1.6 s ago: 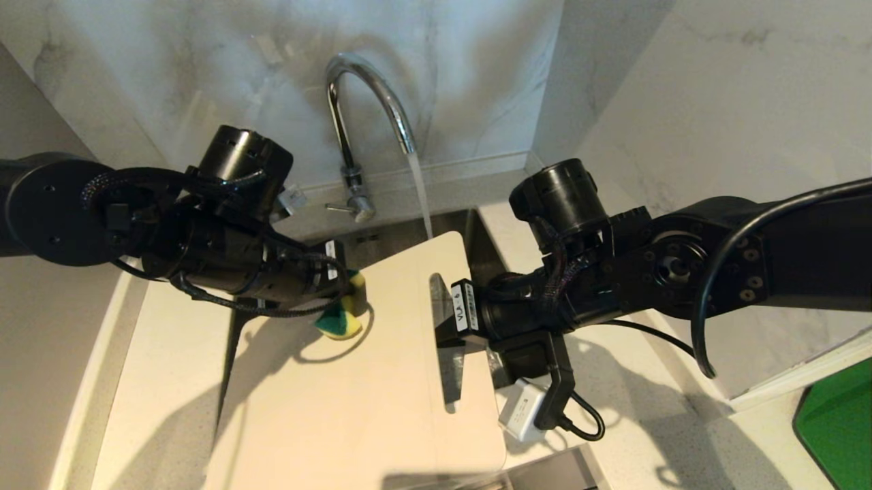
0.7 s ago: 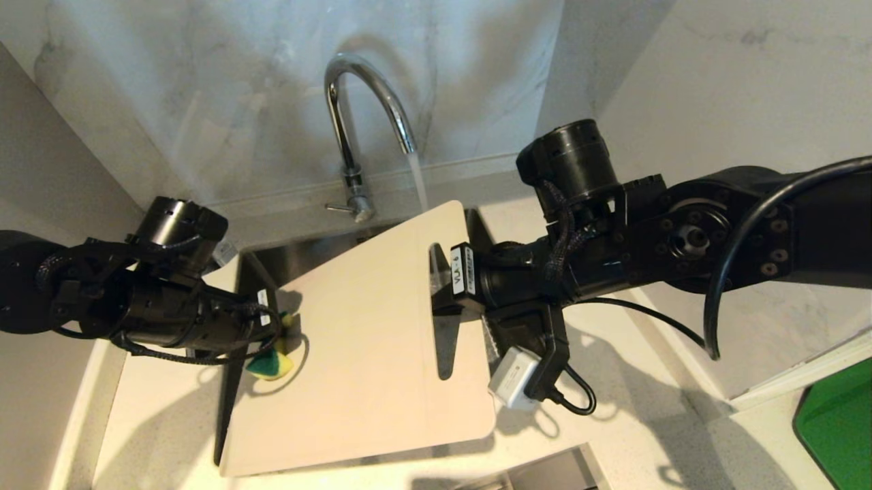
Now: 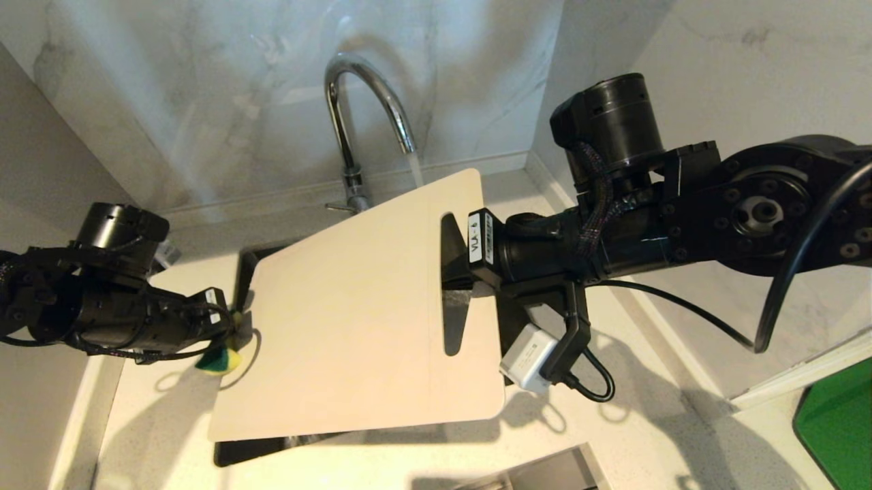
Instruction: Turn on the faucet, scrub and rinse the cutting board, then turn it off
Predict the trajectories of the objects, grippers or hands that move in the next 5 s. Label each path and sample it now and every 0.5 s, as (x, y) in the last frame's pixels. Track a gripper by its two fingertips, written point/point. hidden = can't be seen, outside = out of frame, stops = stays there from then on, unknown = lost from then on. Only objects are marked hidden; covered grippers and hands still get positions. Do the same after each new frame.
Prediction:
beige cutting board: (369, 318) (368, 315) (366, 311) (367, 306) (376, 299) (369, 292) (349, 286) (345, 285) (350, 266) (357, 258) (364, 257)
yellow and green sponge: (222, 344) (257, 344) (291, 344) (311, 347) (271, 361) (227, 350) (207, 314) (265, 290) (312, 308) (304, 323) (259, 334)
robot's left gripper: (224, 336)/(226, 335) (222, 281)/(224, 280) (308, 290)/(311, 289) (323, 340)/(325, 339) (279, 356)/(281, 355) (227, 358)/(229, 357) (200, 291)/(202, 290) (274, 273)/(276, 272) (337, 293)/(339, 292) (334, 325)/(336, 325) (270, 339)/(272, 338)
robot's right gripper: (436, 282)/(432, 280) (437, 284)/(432, 281) (433, 278)/(428, 275) (434, 272)/(430, 269) (437, 265)/(433, 262) (437, 264)/(433, 261) (436, 259)/(431, 256) (437, 259)/(433, 256) (438, 237)/(433, 232) (438, 235)/(433, 231) (438, 227)/(434, 222)

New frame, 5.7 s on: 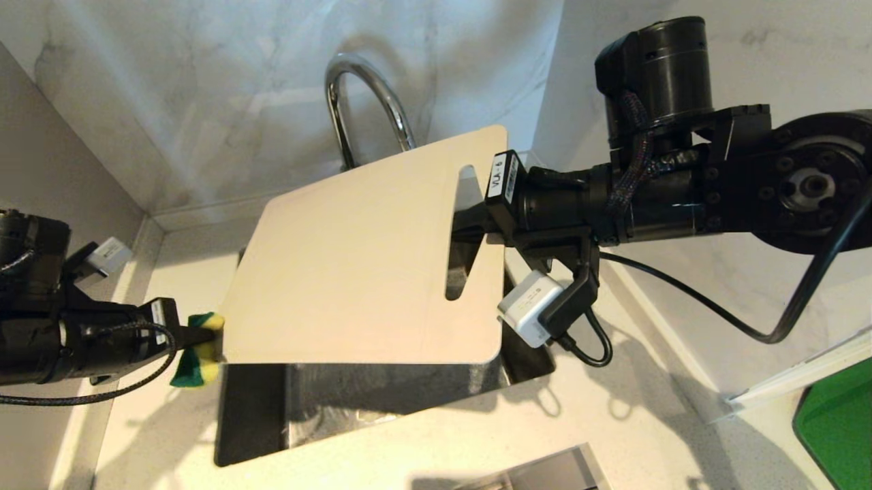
beige cutting board: (373, 256) (357, 268) (323, 296) (310, 312) (319, 316) (311, 316) (301, 313) (275, 335) (248, 359) (248, 373) (274, 374)
yellow and green sponge: (199, 350) (169, 291) (210, 279) (233, 303) (222, 336) (174, 343) (151, 324) (190, 224) (297, 215) (334, 236) (301, 268)
robot's left gripper: (199, 343)/(201, 342) (160, 286)/(162, 285) (225, 255)/(227, 253) (270, 300)/(272, 299) (228, 327)/(230, 326) (172, 339)/(174, 338) (156, 315)/(157, 314) (200, 213)/(201, 212) (312, 206)/(313, 205) (345, 229)/(346, 228) (307, 267)/(309, 266)
robot's right gripper: (447, 233)/(443, 228) (449, 245)/(445, 240) (428, 264)/(423, 260) (391, 269)/(386, 266) (391, 275)/(386, 272) (391, 275)/(387, 271) (392, 275)/(387, 272) (387, 294)/(381, 290) (362, 309)/(355, 306) stops

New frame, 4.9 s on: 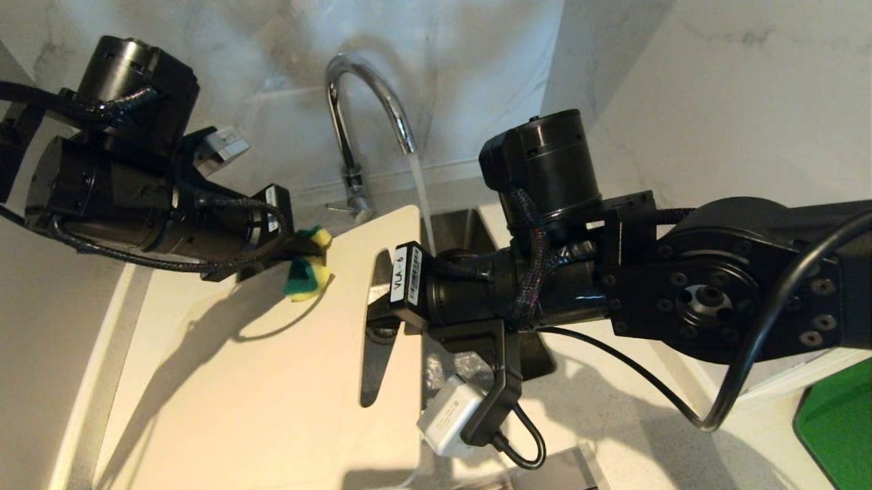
beige cutting board: (272, 376) (285, 360) (288, 356) (293, 352) (295, 343) (297, 333) (329, 345) (367, 325) (425, 272) (450, 282) (450, 339)
yellow and green sponge: (308, 264) (257, 293) (219, 316) (192, 331) (162, 299) (130, 256) (110, 237) (100, 260) (104, 275) (118, 280) (136, 279)
robot's left gripper: (312, 262)/(313, 261) (263, 289)/(265, 289) (221, 312)/(222, 311) (193, 329)/(195, 328) (167, 324)/(168, 323) (131, 250)/(132, 249) (110, 224)/(112, 223) (99, 256)/(101, 255) (105, 273)/(107, 272) (113, 279)/(115, 278) (136, 275)/(138, 275)
robot's right gripper: (360, 316)/(354, 313) (357, 306)/(352, 303) (359, 302)/(354, 299) (363, 294)/(358, 291) (387, 285)/(382, 282) (418, 282)/(413, 278) (457, 298)/(453, 294) (492, 283)/(488, 278) (562, 246)/(560, 239) (585, 261)/(584, 252) (559, 318)/(556, 312)

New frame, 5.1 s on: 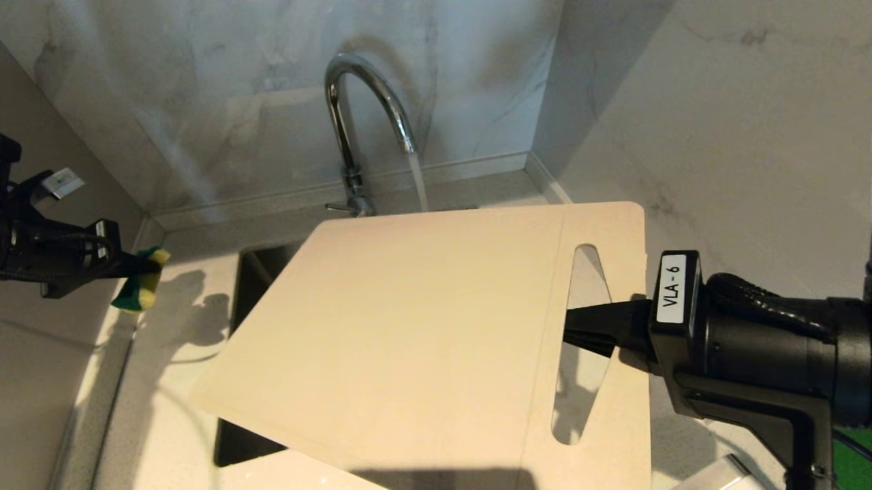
beige cutting board: (450, 354) (442, 338) (434, 322) (419, 310) (416, 304) (420, 294) (425, 287) (424, 284) (427, 294) (430, 294) (400, 307)
yellow and green sponge: (140, 279) (167, 271) (193, 264) (199, 263) (200, 264) (201, 265) (203, 265) (203, 267) (207, 269) (210, 270) (225, 240)
robot's left gripper: (144, 275)/(146, 274) (176, 257)/(177, 256) (196, 256)/(197, 255) (203, 259)/(204, 258) (203, 260)/(205, 259) (204, 261)/(206, 260) (206, 262)/(207, 261) (207, 262)/(208, 261) (211, 264)/(212, 263) (216, 267)/(217, 266) (226, 241)/(227, 240)
robot's right gripper: (554, 324)/(550, 318) (525, 313)/(520, 309) (513, 301)/(508, 298) (489, 288)/(485, 286) (484, 286)/(480, 284) (481, 274)/(477, 272) (485, 267)/(481, 265) (484, 264)/(480, 262) (486, 275)/(482, 273) (496, 270)/(492, 268) (475, 279)/(470, 275)

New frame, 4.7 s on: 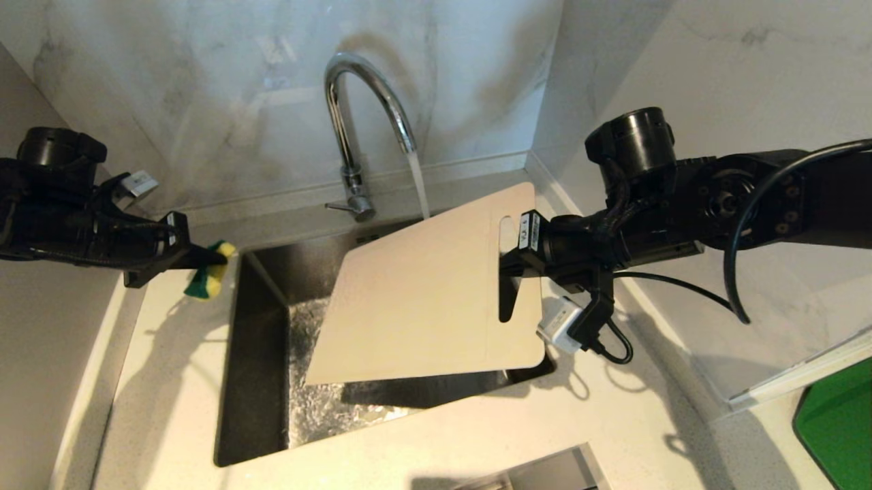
beige cutting board: (431, 293) (385, 314) (359, 334) (347, 342) (358, 328) (369, 314) (374, 298) (356, 294) (357, 297) (368, 306) (384, 299)
yellow and green sponge: (210, 271) (233, 225) (296, 222) (334, 231) (313, 259) (293, 288) (262, 302) (223, 262) (271, 249) (328, 269) (319, 301)
robot's left gripper: (214, 266)/(216, 265) (238, 222)/(240, 221) (314, 193)/(315, 193) (358, 225)/(359, 224) (343, 264)/(345, 263) (309, 289)/(310, 288) (263, 297)/(265, 296) (226, 258)/(228, 257) (232, 165)/(233, 164) (346, 266)/(348, 266) (339, 306)/(341, 306)
robot's right gripper: (497, 271)/(493, 269) (464, 283)/(459, 279) (436, 296)/(431, 293) (426, 300)/(421, 297) (428, 299)/(423, 296) (434, 277)/(429, 274) (442, 259)/(438, 256) (449, 260)/(444, 256) (451, 261)/(446, 257) (453, 269)/(448, 265) (463, 270)/(458, 266)

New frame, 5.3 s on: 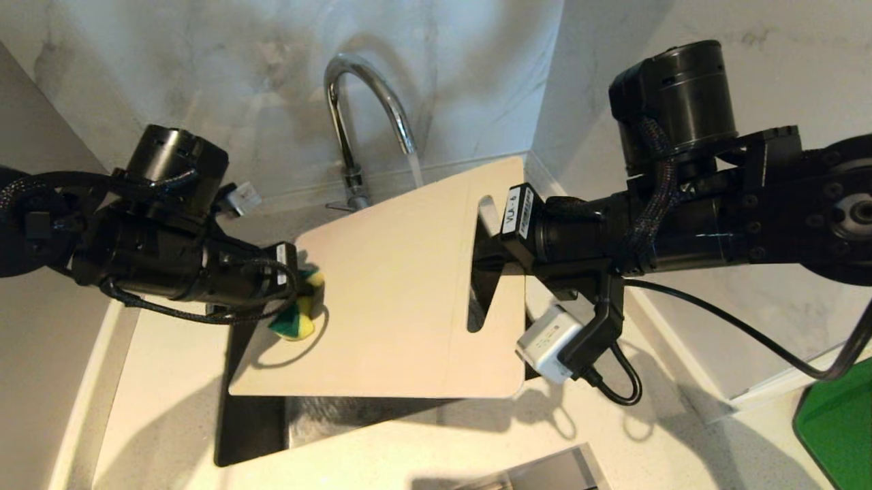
beige cutting board: (391, 289) (391, 273) (385, 272) (383, 270) (381, 272) (395, 262) (409, 252) (406, 242) (401, 237) (393, 246) (377, 261)
yellow and green sponge: (297, 305) (263, 309) (218, 301) (197, 227) (335, 238) (324, 278) (312, 319) (272, 330) (238, 325) (231, 290) (234, 213)
robot's left gripper: (304, 297)/(305, 297) (257, 304)/(259, 303) (211, 299)/(212, 298) (199, 222)/(201, 221) (349, 228)/(351, 227) (377, 284)/(379, 283) (344, 325)/(345, 324) (282, 324)/(284, 323) (245, 318)/(246, 317) (225, 287)/(226, 286) (215, 179)/(217, 178)
robot's right gripper: (470, 262)/(465, 258) (470, 248)/(465, 243) (471, 246)/(466, 242) (472, 245)/(468, 240) (470, 246)/(466, 242) (473, 254)/(468, 249) (469, 221)/(465, 215) (471, 212)/(467, 207) (474, 209)/(470, 203) (479, 218)/(475, 212) (472, 237)/(467, 231)

